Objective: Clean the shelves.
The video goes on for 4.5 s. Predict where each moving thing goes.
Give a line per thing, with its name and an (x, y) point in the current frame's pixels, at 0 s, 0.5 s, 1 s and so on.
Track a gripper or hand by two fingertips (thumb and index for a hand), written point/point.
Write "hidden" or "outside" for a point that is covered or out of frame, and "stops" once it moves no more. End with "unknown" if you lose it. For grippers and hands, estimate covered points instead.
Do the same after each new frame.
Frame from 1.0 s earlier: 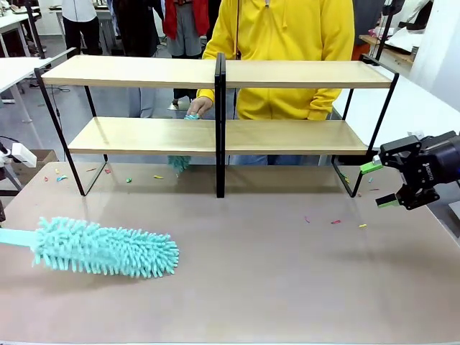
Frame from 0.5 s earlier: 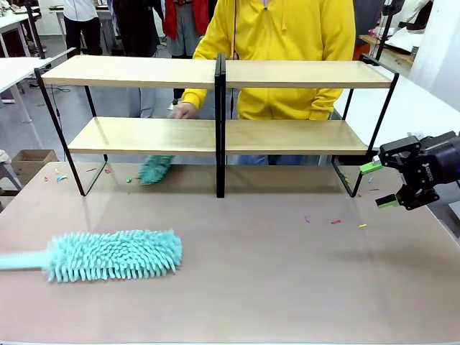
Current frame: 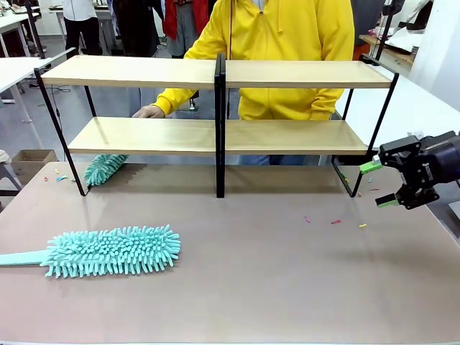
turquoise microfiber duster: (116, 155) (147, 150) (151, 147) (148, 146) (174, 146) (200, 148) (204, 153) (209, 155) (218, 155) (226, 155)
hand on the left: (144, 120)/(132, 121) (167, 121)/(156, 123) (170, 121)/(159, 122) (169, 121)/(157, 122) (191, 124)/(181, 125) (204, 136)/(196, 138) (199, 149)/(193, 154) (198, 151)/(193, 156) (200, 146)/(194, 151) (201, 142)/(194, 147)
hand on the right: outside outside outside outside (294, 149)/(295, 157) (292, 154)/(295, 161) (290, 158)/(294, 166) (290, 159)/(293, 166) stops
robot's right gripper: (377, 205)/(361, 173) (393, 156)/(381, 113) (384, 178)/(371, 140) stops

